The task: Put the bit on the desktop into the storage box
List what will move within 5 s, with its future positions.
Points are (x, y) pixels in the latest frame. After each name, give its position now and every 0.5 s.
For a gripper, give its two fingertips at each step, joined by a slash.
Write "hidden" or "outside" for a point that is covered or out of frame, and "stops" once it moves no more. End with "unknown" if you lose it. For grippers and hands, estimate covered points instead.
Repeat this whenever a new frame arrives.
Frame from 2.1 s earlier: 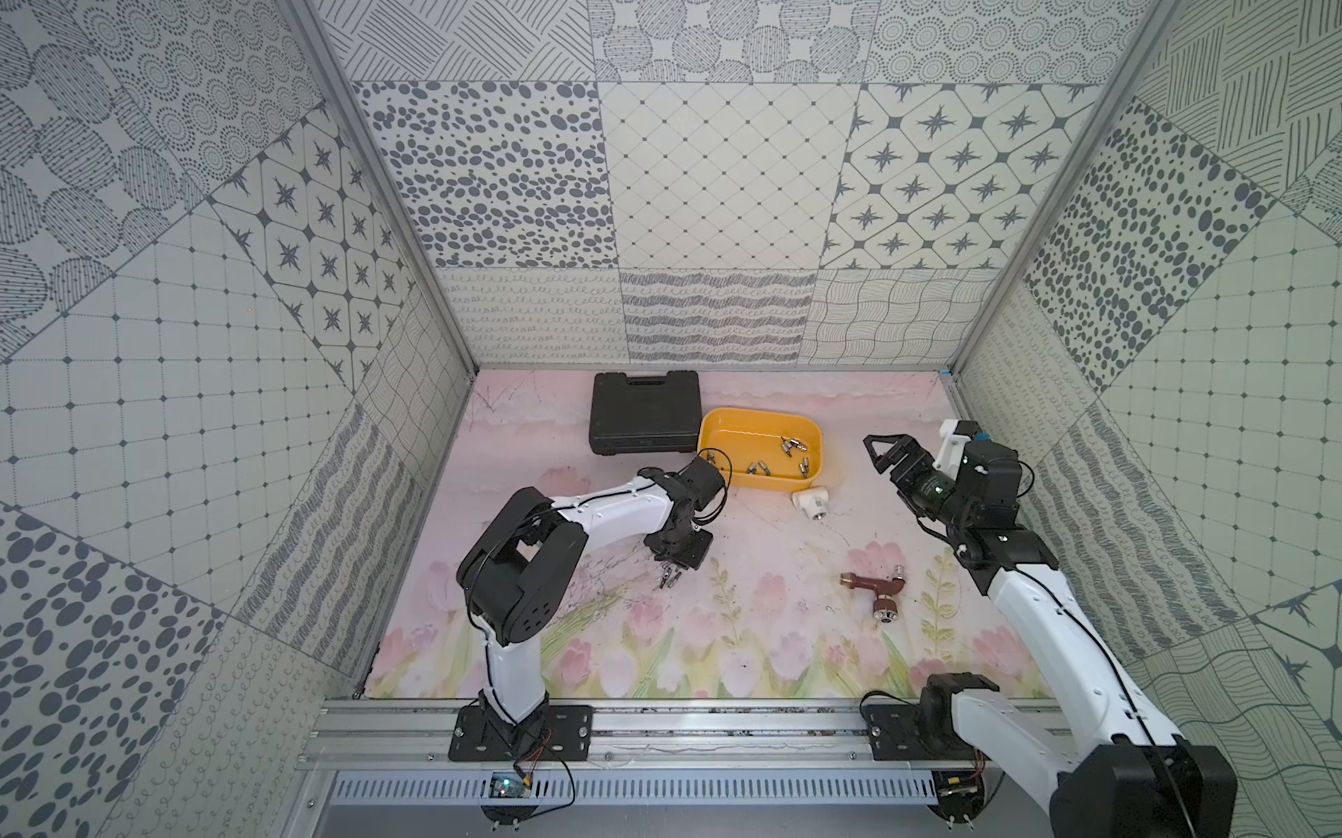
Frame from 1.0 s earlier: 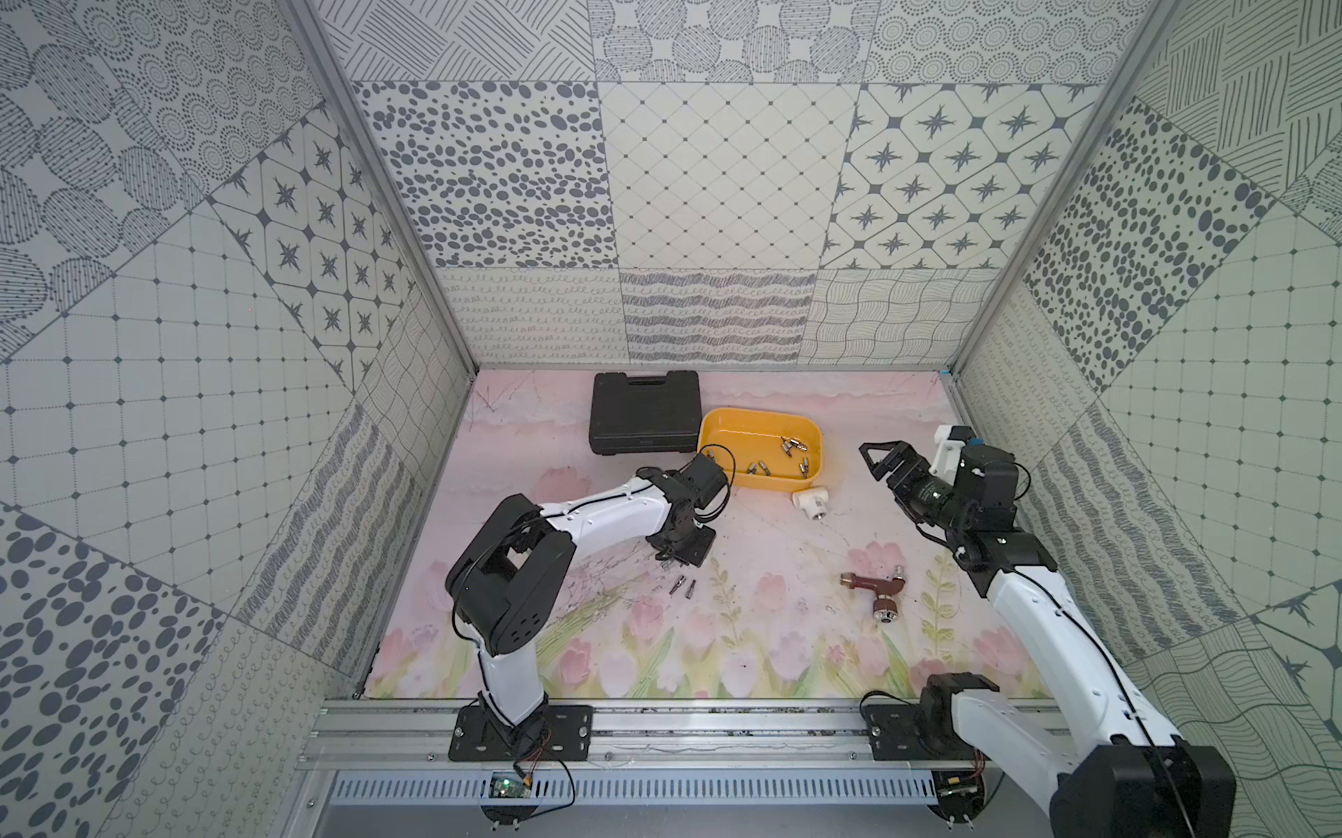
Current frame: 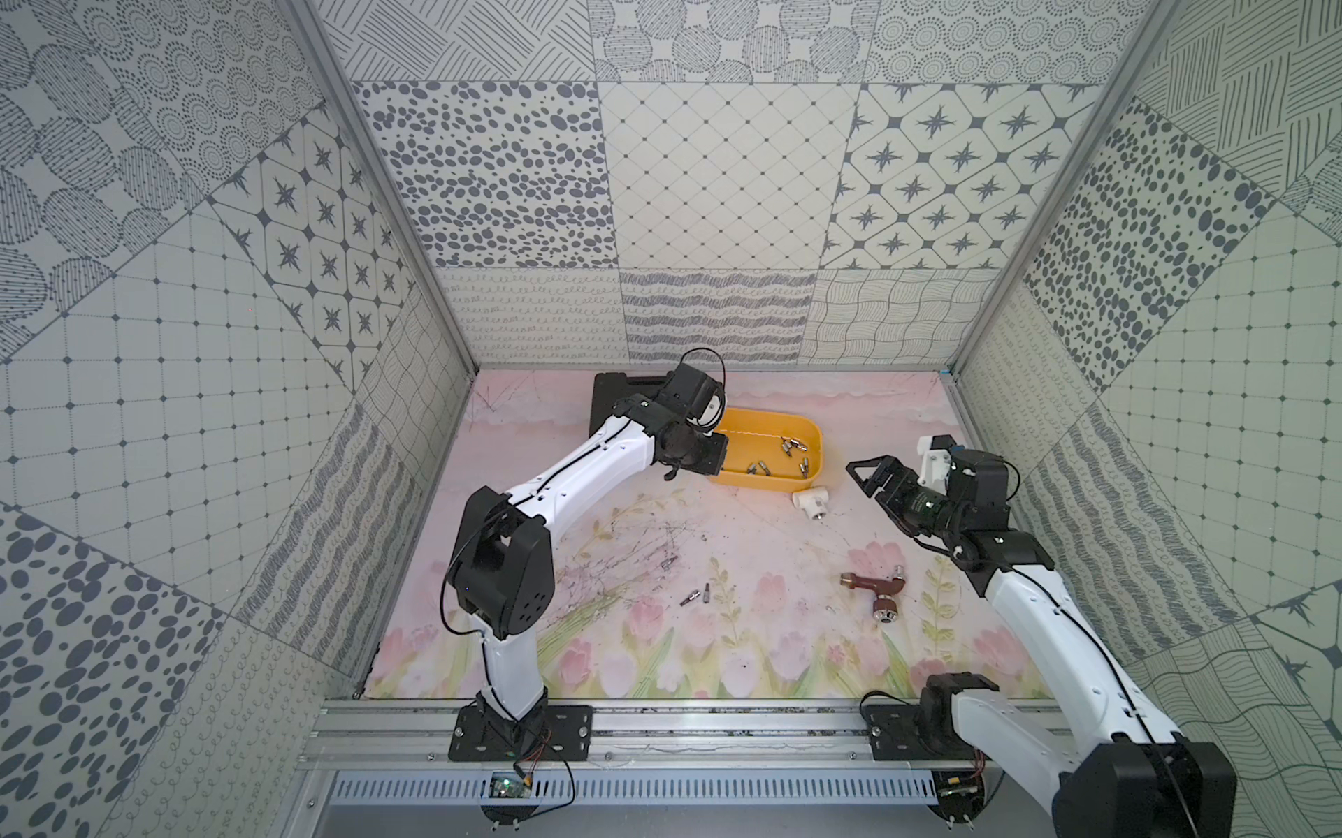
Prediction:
small silver bit: (690, 597) (696, 610) (700, 626) (699, 648) (694, 667) (684, 682) (676, 690) (681, 686) (685, 680) (686, 679) hidden
robot's left gripper: (713, 460)/(719, 461) (737, 433)/(743, 435) (750, 432)/(756, 434) (746, 434)/(758, 437) (742, 426)/(761, 431) (710, 427)/(742, 436) (655, 458)/(692, 461) (629, 496)/(670, 496) (583, 524)/(627, 506) (559, 537)/(594, 505) (559, 535)/(592, 501)
robot's right gripper: (847, 467)/(874, 496) (847, 467)/(874, 495) (847, 467)/(874, 496) (847, 467)/(874, 496) (845, 471)/(873, 498) (835, 478)/(866, 503) (824, 481)/(859, 501) (808, 491)/(845, 501) (744, 556)/(782, 548) (664, 634)/(699, 609) (669, 687)/(695, 659)

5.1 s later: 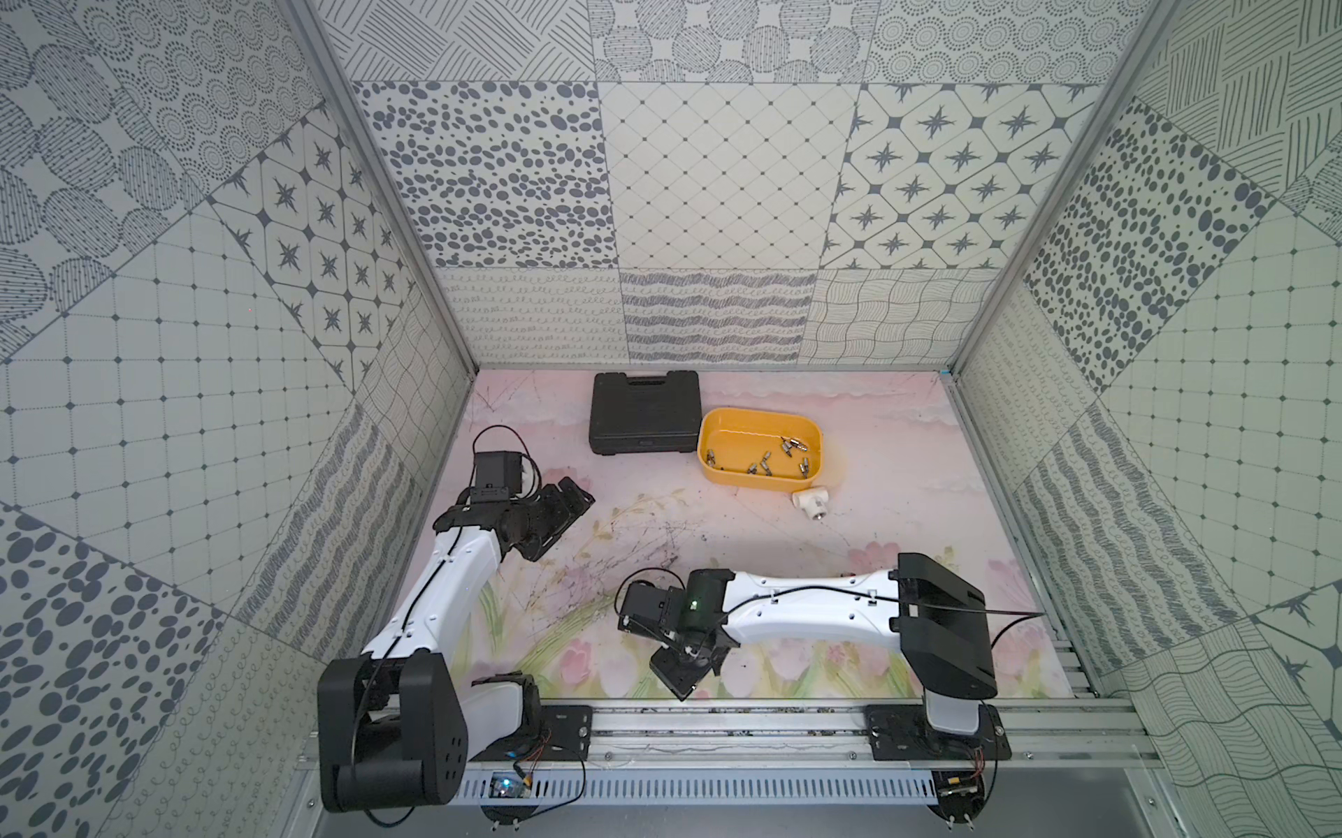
robot's left gripper: (559, 534)/(592, 500) (561, 534)/(594, 500) (564, 534)/(596, 499) (564, 535)/(596, 500) (565, 535)/(597, 500) (566, 535)/(598, 500) (568, 535)/(599, 500) (573, 533)/(603, 500) (578, 532)/(606, 499) (581, 535)/(608, 502) (597, 532)/(625, 502)
robot's right gripper: (672, 688)/(696, 661) (674, 689)/(693, 666) (681, 692)/(696, 671) (685, 691)/(695, 677) (689, 686)/(694, 679) (692, 660)/(697, 654) (720, 545)/(726, 542) (764, 445)/(771, 444) (764, 443)/(769, 442) (761, 446)/(772, 444) (773, 438)/(797, 435)

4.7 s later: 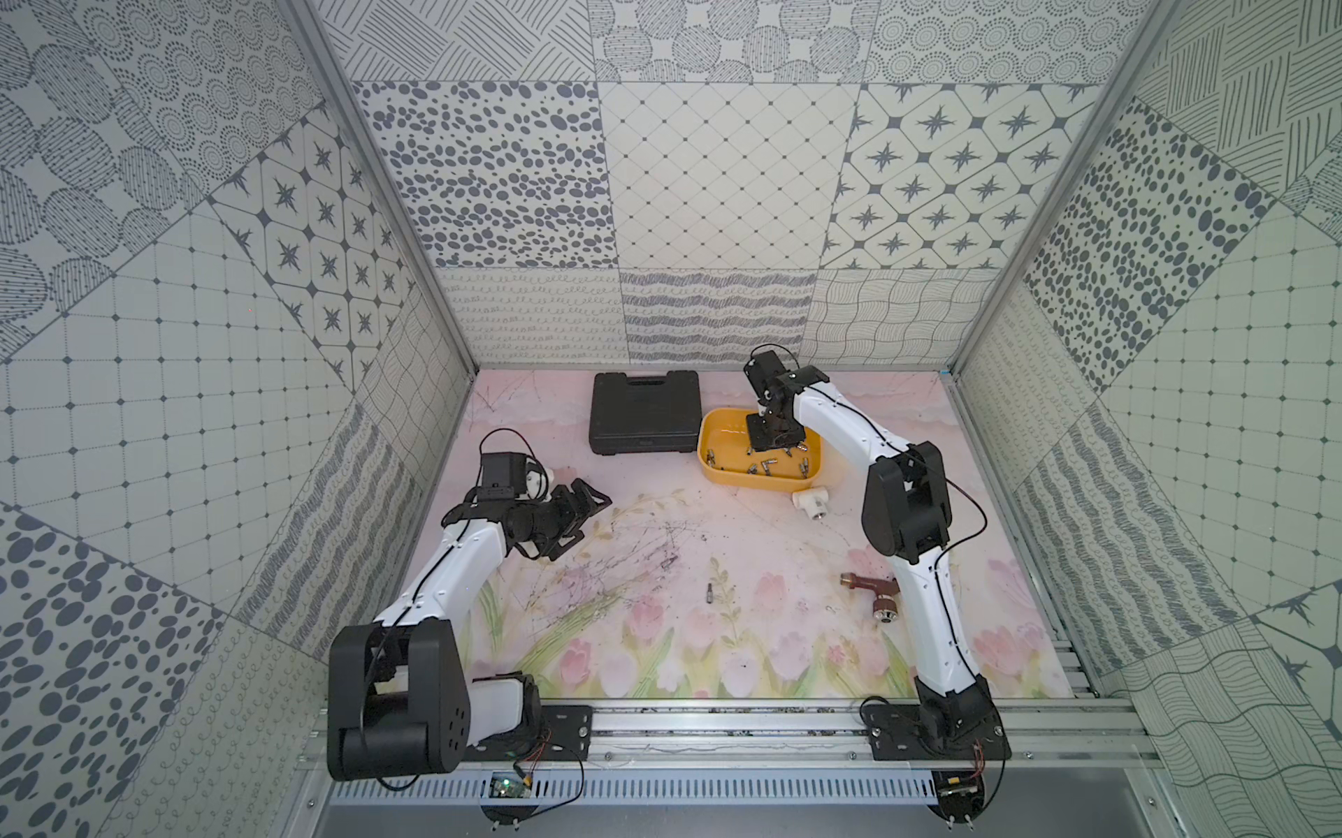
robot's left gripper: (583, 535)/(609, 502) (606, 529)/(637, 503) (642, 559)/(682, 551) (682, 590)/(719, 601) (696, 588)/(724, 600) (700, 591)/(718, 601) (707, 596)/(714, 600) (709, 595)/(714, 599) (714, 546)/(720, 549) (721, 484)/(727, 486) (741, 449)/(746, 451)
robot's right gripper: (759, 445)/(778, 443) (789, 436)/(817, 433) (838, 461)/(889, 461) (882, 461)/(943, 473) (885, 456)/(946, 471) (882, 457)/(942, 471) (879, 462)/(938, 475) stops

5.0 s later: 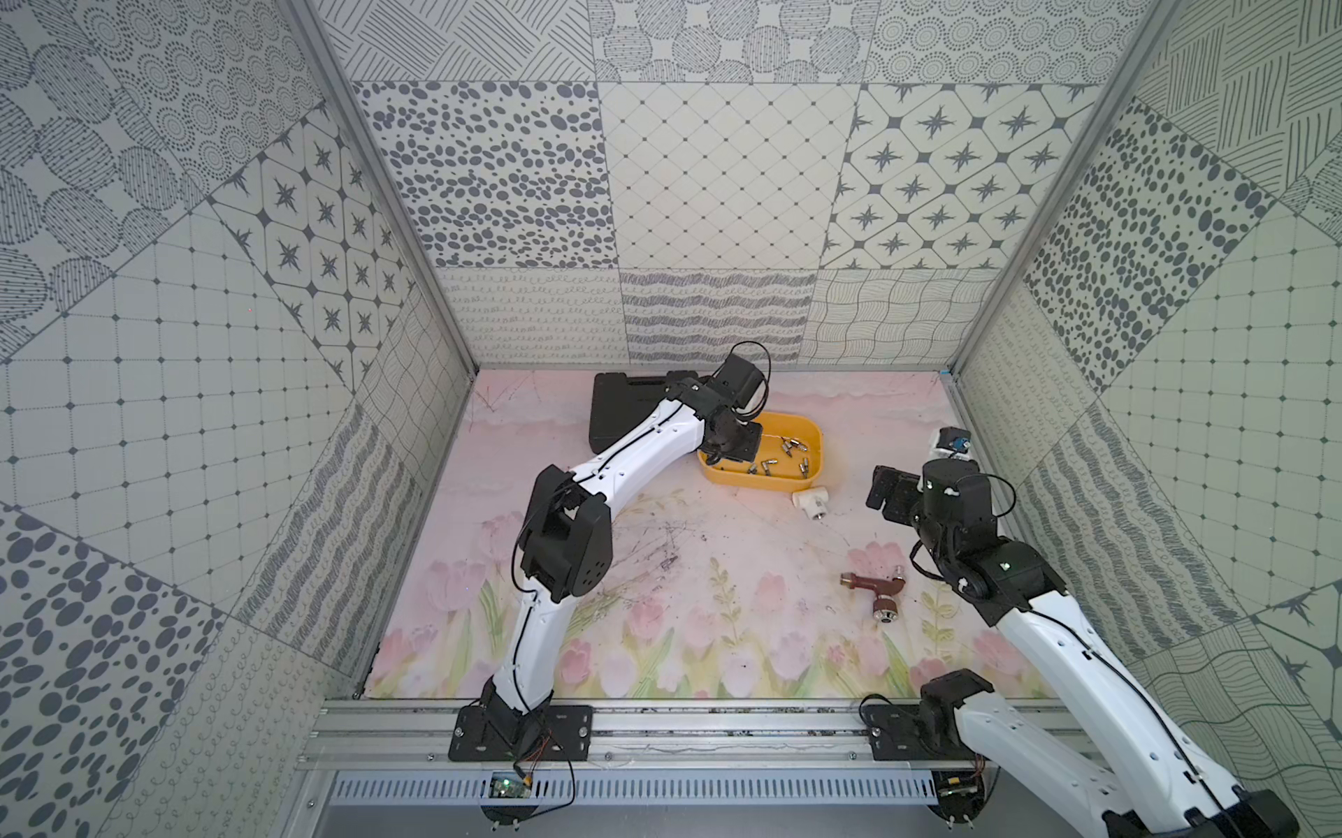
robot's left gripper: (741, 449)/(746, 451) (742, 448)/(748, 449) (741, 453)/(746, 455) (734, 448)/(753, 454) (712, 433)/(752, 447) (666, 456)/(714, 472) (645, 504)/(685, 519) (647, 544)/(676, 554) (660, 556)/(680, 564) (665, 564)/(678, 570) (667, 568)/(673, 571)

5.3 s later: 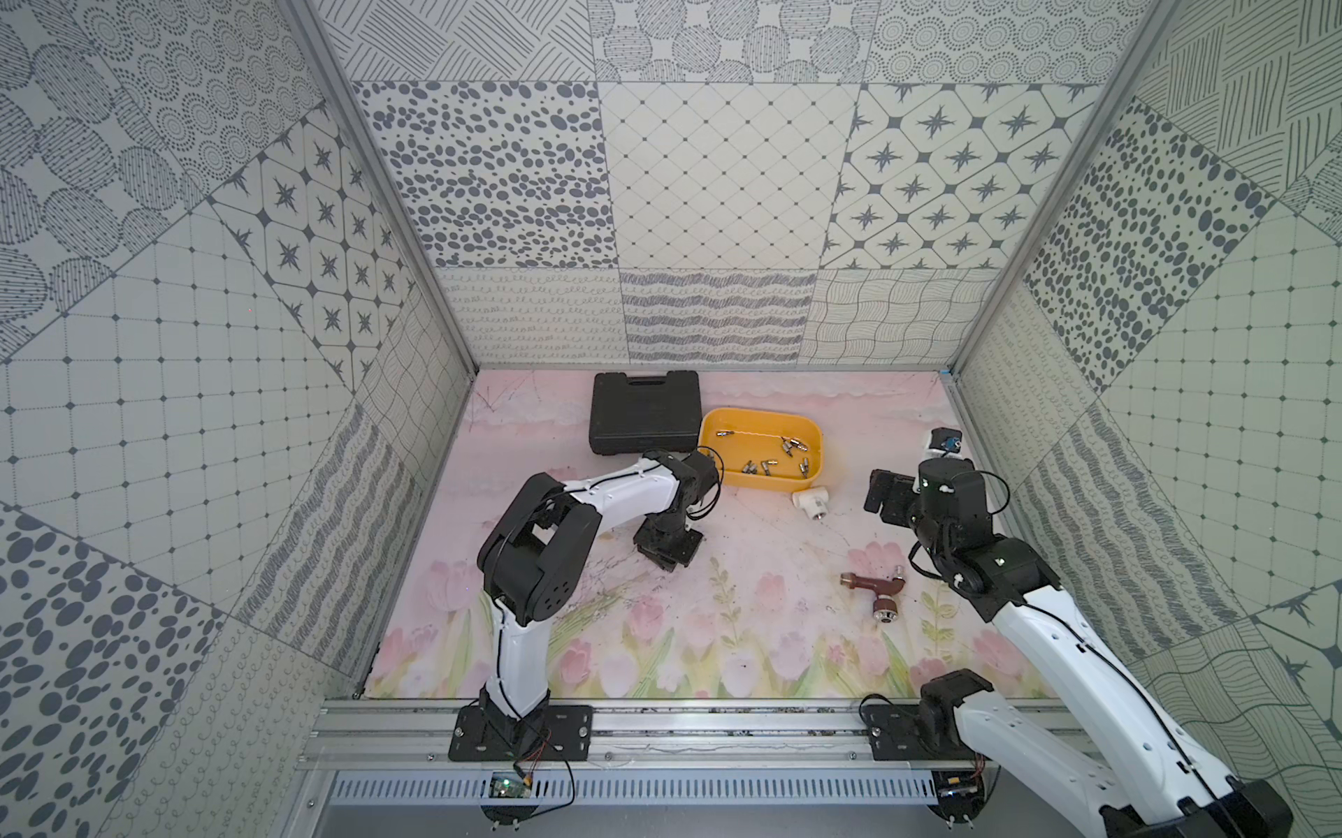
robot's left gripper: (667, 568)/(673, 570) (689, 529)/(695, 532) (715, 477)/(721, 479) (725, 450)/(730, 451) (734, 457)/(739, 459) (737, 450)/(742, 452) (725, 439)/(753, 446) (695, 424)/(738, 436) (645, 441)/(697, 453) (601, 463)/(657, 467) (567, 482)/(626, 480)

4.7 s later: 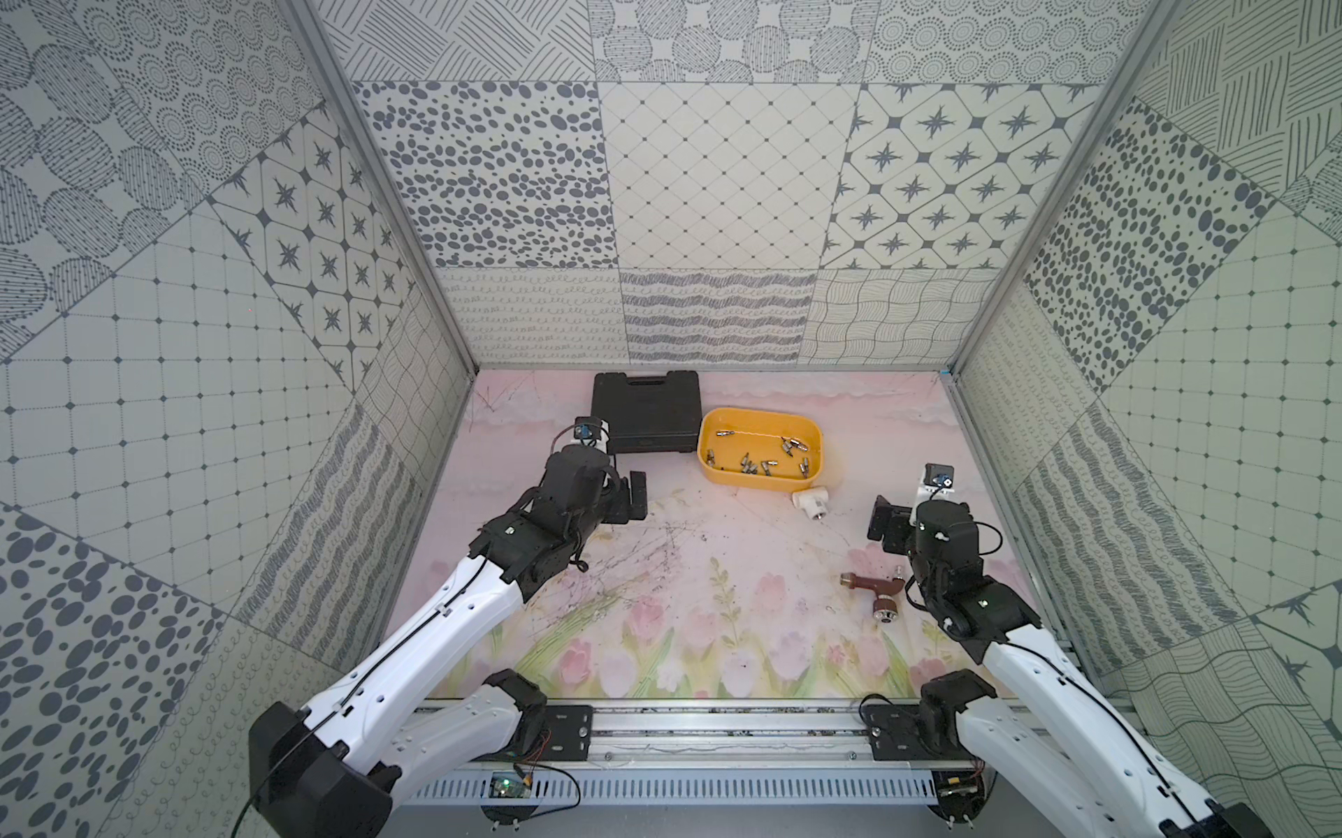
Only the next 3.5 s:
robot's left gripper: (585, 475)/(642, 476) (562, 481)/(621, 477) (554, 481)/(613, 476) (534, 488)/(592, 477) (509, 500)/(564, 487) (530, 508)/(582, 505) (555, 504)/(603, 507) (551, 490)/(598, 490)
robot's right gripper: (879, 499)/(937, 507) (877, 492)/(931, 499) (855, 484)/(905, 485) (861, 471)/(908, 474) stops

